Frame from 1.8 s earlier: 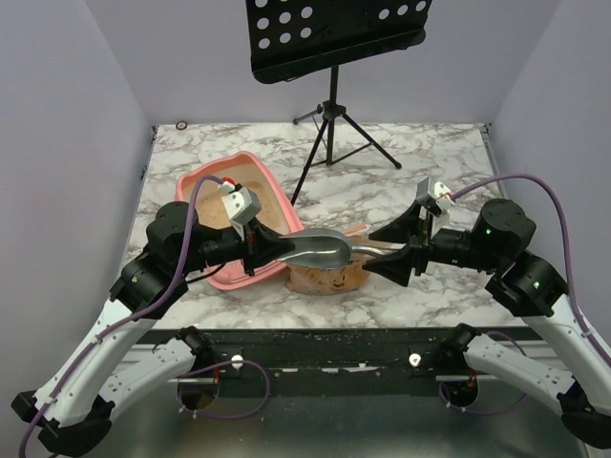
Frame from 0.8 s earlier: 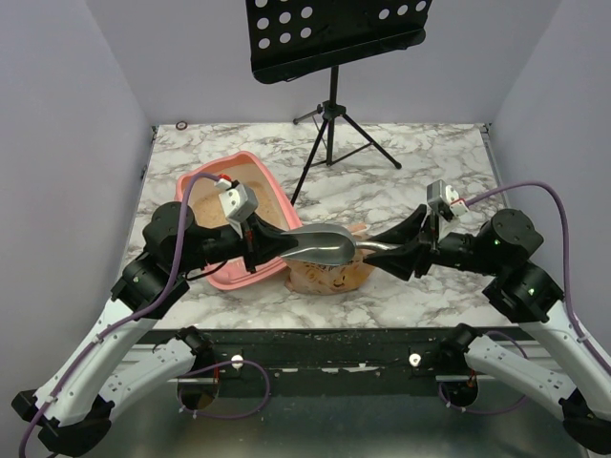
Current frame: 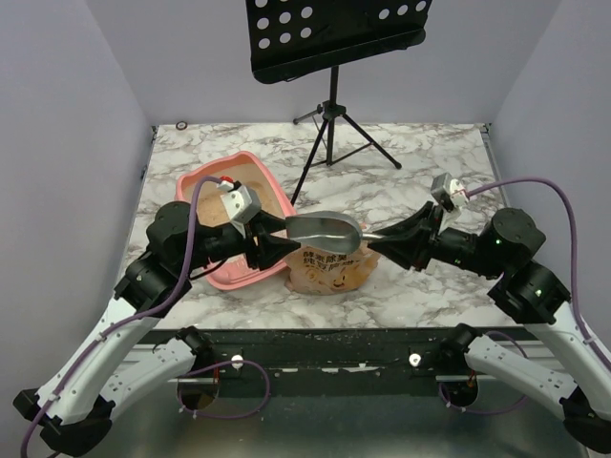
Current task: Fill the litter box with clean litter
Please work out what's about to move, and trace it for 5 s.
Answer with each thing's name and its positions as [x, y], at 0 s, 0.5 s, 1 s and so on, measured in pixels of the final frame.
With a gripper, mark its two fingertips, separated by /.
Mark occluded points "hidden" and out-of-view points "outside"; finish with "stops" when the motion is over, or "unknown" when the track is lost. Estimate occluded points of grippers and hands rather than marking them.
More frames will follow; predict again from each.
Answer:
metal scoop: [337, 233] [373, 211] [393, 216] [397, 233] [393, 241] [387, 244] [381, 247] [371, 246] [382, 250] [362, 250] [359, 250]
robot's left gripper: [293, 225]/[302, 242] [311, 223]/[319, 244] [318, 240]/[319, 242] [315, 245]/[315, 245] [316, 244]/[316, 244] [318, 246]/[318, 246] [320, 251]/[320, 251] [319, 253]/[319, 253] [321, 253]/[321, 253] [320, 254]/[320, 254] [319, 260]/[319, 260]
robot's right gripper: [370, 239]/[373, 232] [398, 216]/[405, 211] [414, 223]/[421, 219] [413, 241]/[420, 236] [410, 245]/[417, 240] [402, 246]/[407, 239] [397, 252]/[401, 243] [383, 246]/[385, 238] [402, 256]/[404, 247] [378, 253]/[380, 245] [379, 246]/[383, 240]

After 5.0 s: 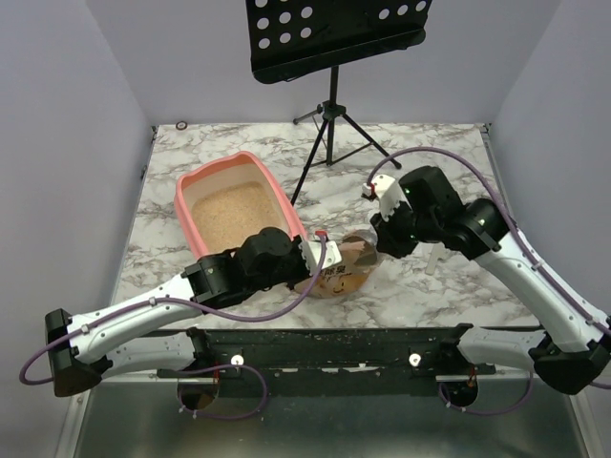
metal scoop: [359, 250] hidden hidden hidden hidden hidden [310, 266] [314, 274] [327, 274] [340, 270] [349, 262]
tan cat litter bag: [333, 269] [327, 272] [322, 275] [324, 279] [326, 278] [313, 277] [300, 280] [299, 283] stops
robot's left gripper: [319, 260]/[319, 260] [305, 257]/[305, 257] [307, 263]/[307, 263] [312, 268]/[312, 268] [312, 267]/[312, 267] [291, 260]/[291, 260] [264, 262]/[264, 262] [284, 265]/[284, 265] [292, 271]/[292, 271] [291, 270]/[291, 270] [286, 263]/[286, 263]
robot's right gripper: [379, 246]/[384, 240] [357, 260]/[362, 256] [349, 266]/[353, 263] [350, 268]/[354, 266] [353, 270]/[355, 268] [343, 260]/[344, 259] [327, 256]/[327, 256] [335, 262]/[335, 263] [356, 265]/[357, 267] [371, 267]/[371, 270] [379, 266]/[379, 268]

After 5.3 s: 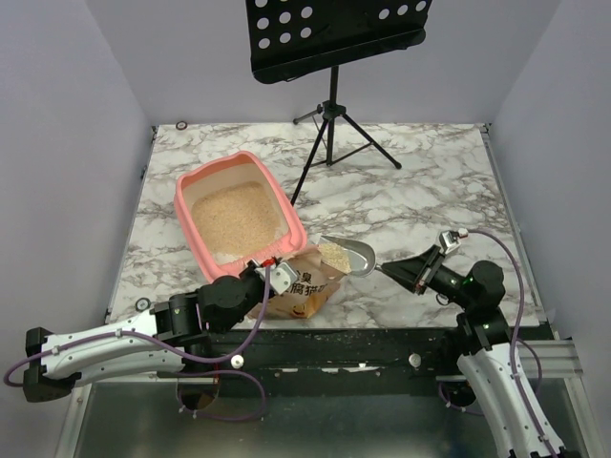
metal scoop: [356, 260] [345, 229] [333, 199] [296, 187] [271, 213] [265, 213] [268, 199] [303, 181] [355, 211] [367, 250] [347, 267]
robot's right gripper: [383, 264]/[383, 267] [389, 238]/[389, 241] [358, 201]/[360, 204] [318, 184]/[321, 185] [287, 206]/[292, 205] [275, 211]/[279, 207] [278, 204]/[281, 198] [308, 185]/[313, 179] [383, 206]/[390, 202] [388, 251]/[394, 247] [361, 260]/[365, 255]

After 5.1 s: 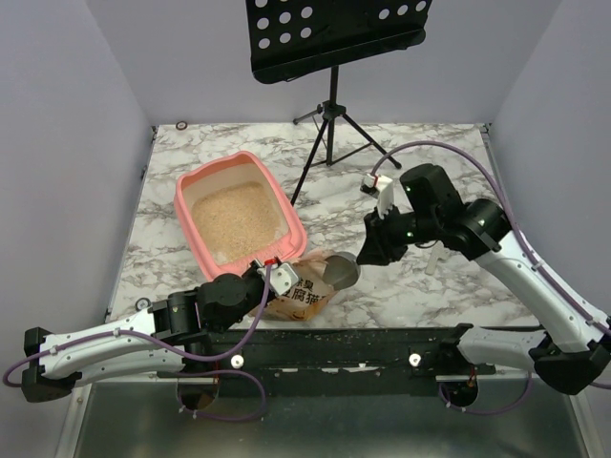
metal scoop: [342, 269] [327, 277] [320, 283] hidden hidden [314, 276] [328, 269] [339, 264] [342, 259] [345, 250] [342, 230]
robot's left gripper: [287, 265]/[287, 265] [287, 265]/[287, 265] [285, 263]/[285, 263] [285, 263]/[285, 263] [284, 261]/[284, 261] [282, 260]/[282, 260] [283, 260]/[283, 260] [281, 258]/[281, 258] [268, 252]/[268, 252] [263, 251]/[263, 251] [261, 251]/[261, 251]
robot's right gripper: [357, 261]/[361, 256] [341, 264]/[345, 261] [324, 272]/[329, 270] [310, 281]/[314, 280] [318, 276]/[321, 276] [337, 266]/[339, 268] [356, 262]/[358, 264] [368, 261]/[369, 264] [372, 258]/[372, 260] [374, 252]/[375, 255] [373, 232]/[373, 236]

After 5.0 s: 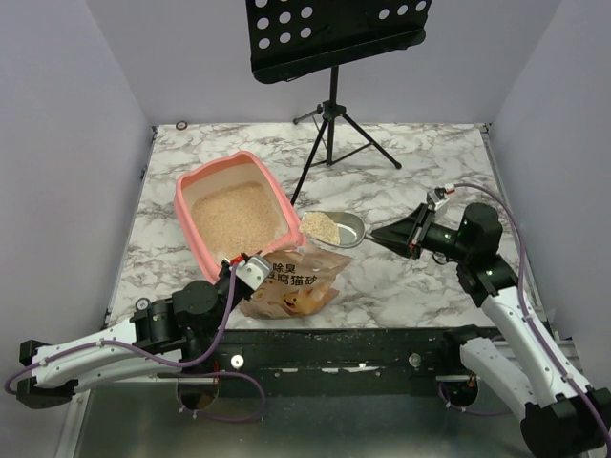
metal scoop: [342, 230] [318, 192] [282, 195] [263, 202] [260, 208] [278, 216] [322, 230] [367, 244] [342, 253] [327, 268] [320, 278]
robot's left gripper: [261, 251]/[261, 251] [261, 250]/[261, 250] [262, 249]/[262, 249] [262, 247]/[262, 247] [261, 246]/[261, 246] [261, 246]/[261, 246] [264, 245]/[264, 245] [267, 245]/[267, 245] [269, 246]/[269, 246] [273, 250]/[273, 250] [275, 252]/[275, 252]
robot's right gripper: [373, 233]/[373, 236] [348, 193]/[349, 197] [298, 189]/[301, 192] [274, 195]/[279, 193] [265, 205]/[268, 200] [289, 187]/[293, 180] [369, 211]/[376, 206] [387, 244]/[393, 239] [362, 249]/[366, 243] [343, 259]/[346, 254] [327, 267]/[331, 263]

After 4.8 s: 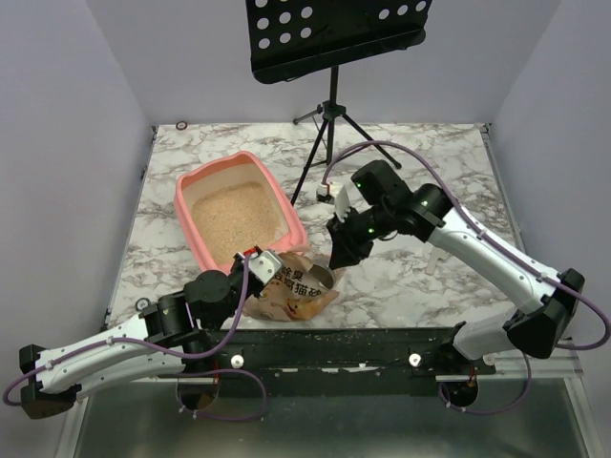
metal scoop: [320, 278] hidden hidden hidden hidden hidden [323, 262] [335, 266] [339, 266] [338, 254] [333, 224]
tan cat litter bag: [291, 286] [293, 286] [294, 286] [294, 285] [293, 284] [291, 284] [289, 283] [288, 286] [287, 286] [284, 283] [281, 279]
robot's left gripper: [275, 252]/[275, 252] [274, 251]/[274, 251] [276, 252]/[276, 252] [274, 250]/[274, 250] [274, 250]/[274, 250] [271, 250]/[271, 250] [269, 249]/[269, 249] [270, 250]/[270, 250] [269, 250]/[269, 250] [257, 245]/[257, 245] [245, 244]/[245, 244]
robot's right gripper: [331, 266]/[333, 261] [326, 268]/[330, 265] [313, 283]/[317, 281] [320, 274]/[323, 273] [314, 274]/[317, 274] [329, 264]/[331, 264] [351, 258]/[352, 259] [363, 266]/[364, 268] [367, 273]/[368, 275] [370, 261]/[370, 263] [365, 227]/[367, 230]

